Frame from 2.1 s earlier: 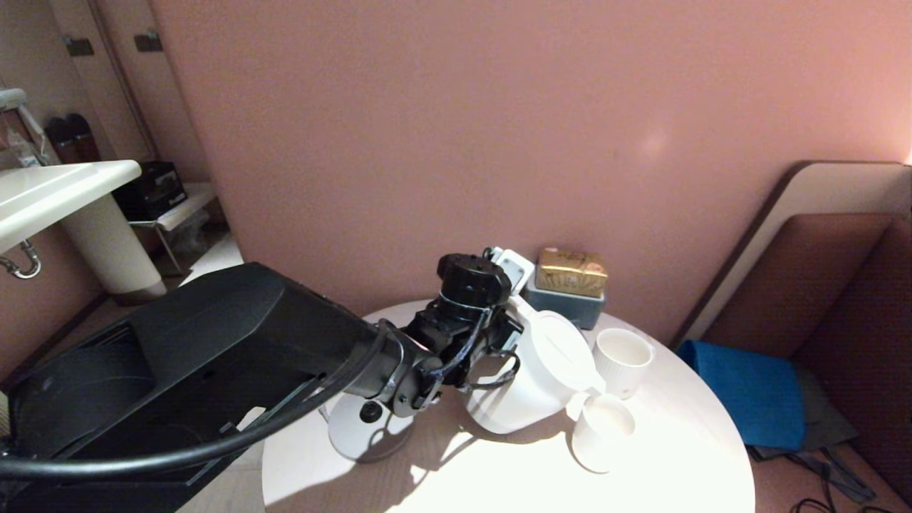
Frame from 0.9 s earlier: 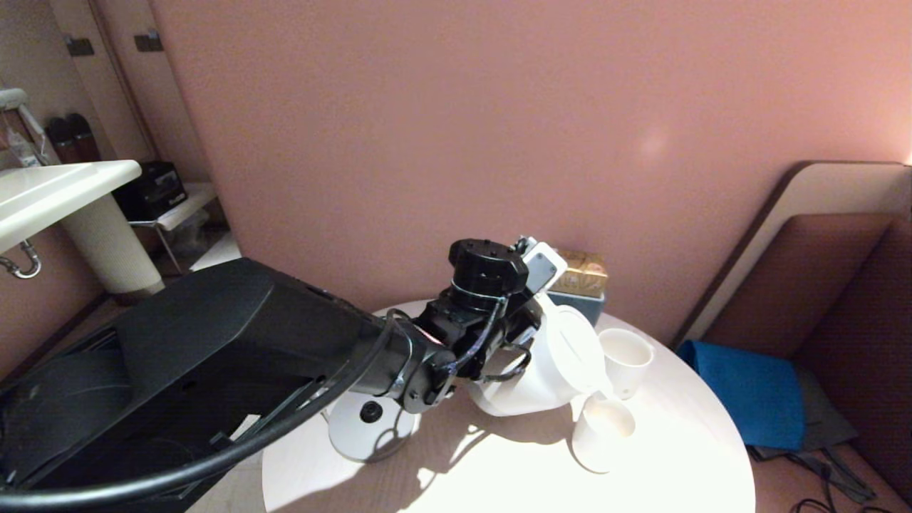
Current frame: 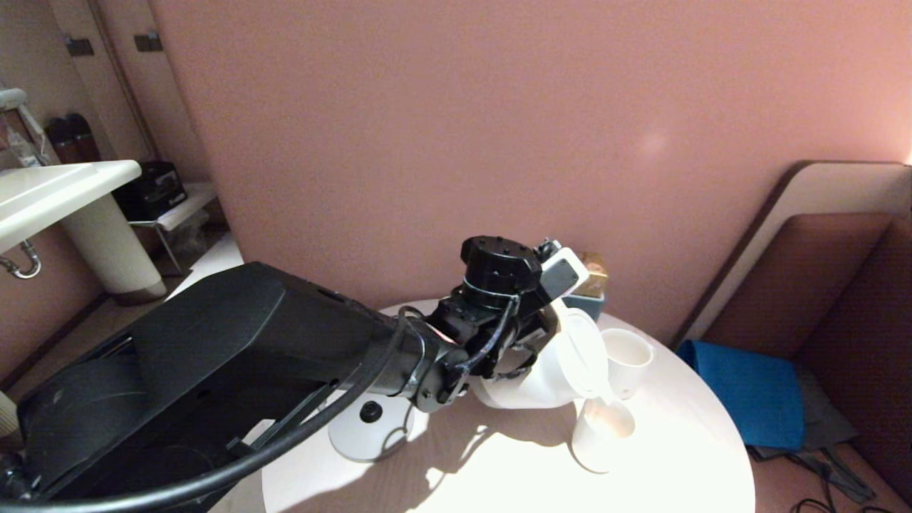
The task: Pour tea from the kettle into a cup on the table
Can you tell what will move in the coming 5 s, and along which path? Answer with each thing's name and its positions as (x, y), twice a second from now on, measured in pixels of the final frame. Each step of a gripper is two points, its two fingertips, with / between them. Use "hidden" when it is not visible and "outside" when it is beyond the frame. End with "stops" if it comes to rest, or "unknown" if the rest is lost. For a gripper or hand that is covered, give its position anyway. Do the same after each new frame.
white kettle: (546, 358) (546, 352) (546, 350) (546, 348) (549, 349) (549, 349) (549, 347) (549, 346) (555, 343) stops
robot's left gripper: (528, 267)/(535, 276) (532, 259)/(538, 268) (534, 256)/(540, 266) (535, 254)/(541, 264) (538, 255)/(544, 265) (538, 255)/(544, 265) (540, 251)/(545, 261) (540, 250)/(545, 261) (545, 247)/(550, 258) (552, 244)/(557, 255) (552, 245)/(557, 255)

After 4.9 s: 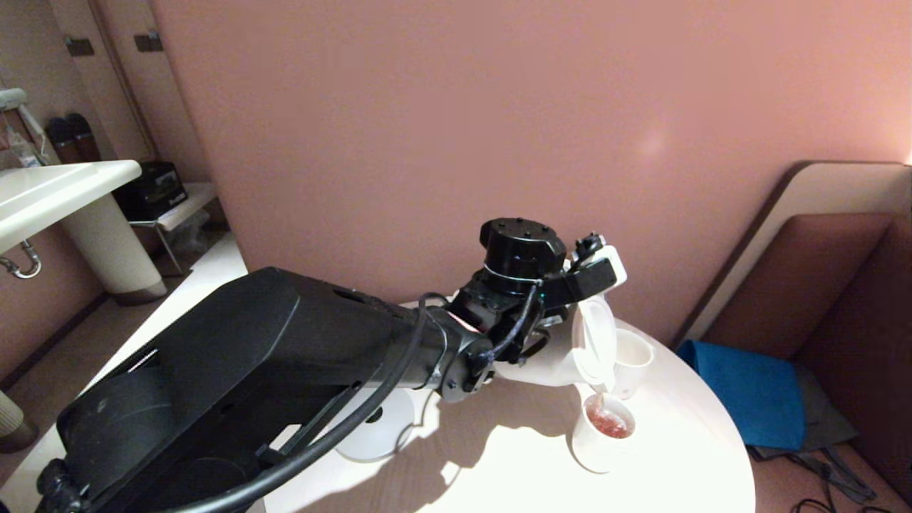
white kettle: (560, 343) (561, 346) (561, 353) (561, 356) (561, 357) (558, 370) (523, 352) (498, 341) (447, 344) (394, 347) (366, 368)
robot's left gripper: (552, 245)/(557, 255) (554, 247)/(559, 258) (555, 255)/(560, 266) (555, 256)/(560, 267) (558, 255)/(563, 266) (547, 274)/(553, 284) (506, 263)/(514, 272) (460, 259)/(470, 264) (382, 279)/(393, 282) (319, 284)/(331, 284) (295, 327)/(307, 326)

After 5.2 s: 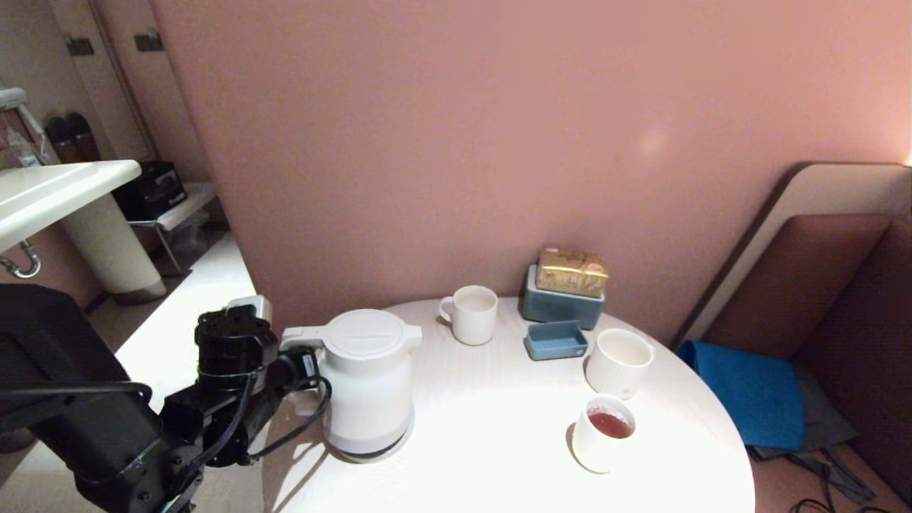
robot's left gripper: (293, 339)/(304, 337) (299, 341)/(310, 339) (299, 353)/(310, 352) (280, 367)/(319, 362) (251, 394)/(310, 387) (219, 375)/(262, 372) (188, 369)/(192, 369) outside/(0, 435) outside outside outside

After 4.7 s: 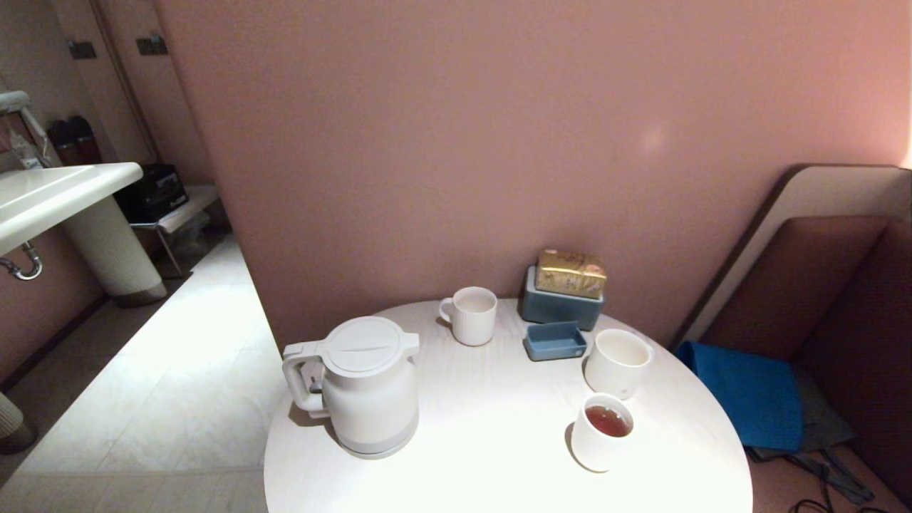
white kettle: (363, 386) (363, 386) (363, 386) (363, 386) (363, 385) (362, 374) (358, 357) stops
white cup: (603, 433) (603, 433) (603, 433) (603, 433) (603, 432) (606, 422) (615, 406) stops
robot's right gripper: outside outside outside outside outside outside outside outside (873, 441)/(875, 441) (737, 468)/(739, 467) (682, 445)/(684, 444)

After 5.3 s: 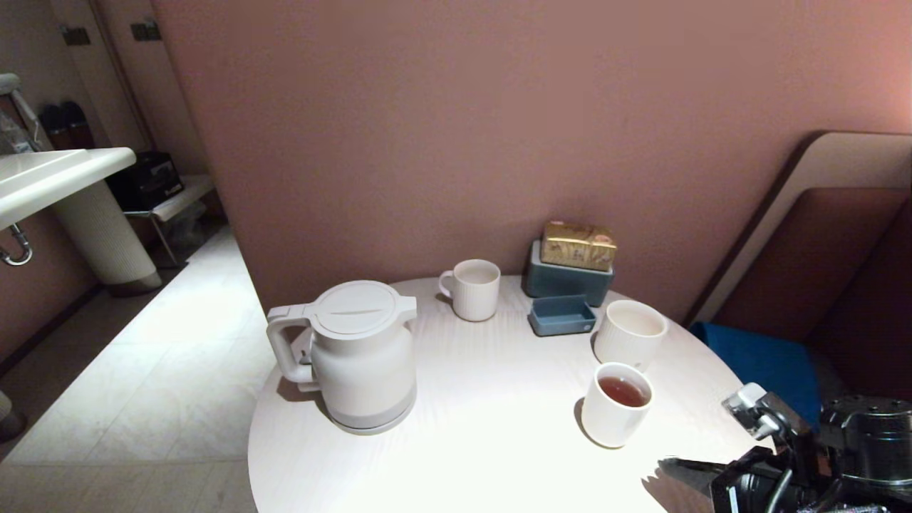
white cup: (616, 405) (616, 405) (616, 405) (616, 405) (615, 404) (614, 402) (617, 399) (624, 395) (639, 405) (680, 409) (735, 399)
robot's right gripper: (666, 457)/(667, 456) (648, 449)/(676, 433) (621, 440)/(660, 417) (597, 419)/(640, 395) (591, 411)/(635, 389) (586, 405)/(631, 382) (593, 404)/(625, 388) (596, 404)/(628, 388) (609, 407)/(643, 391) (658, 418)/(696, 405) (702, 400)/(745, 395)

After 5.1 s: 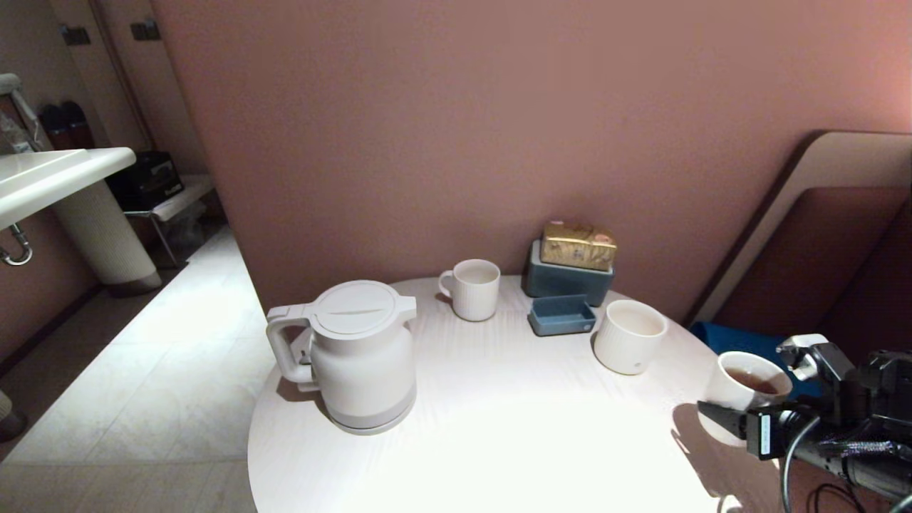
white cup: (742, 398) (741, 359) (730, 321) (717, 300) (695, 294) (690, 293) (685, 292) (680, 291) (676, 290) stops
robot's right gripper: (706, 397)/(749, 393) (722, 347)/(767, 343) (704, 320)/(745, 316) (690, 303)/(729, 298) (672, 298)/(711, 287) (671, 303)/(707, 286) (671, 302)/(703, 277) (667, 301)/(697, 273) (668, 303)/(694, 271) (671, 293)/(695, 260) (673, 292)/(693, 257)

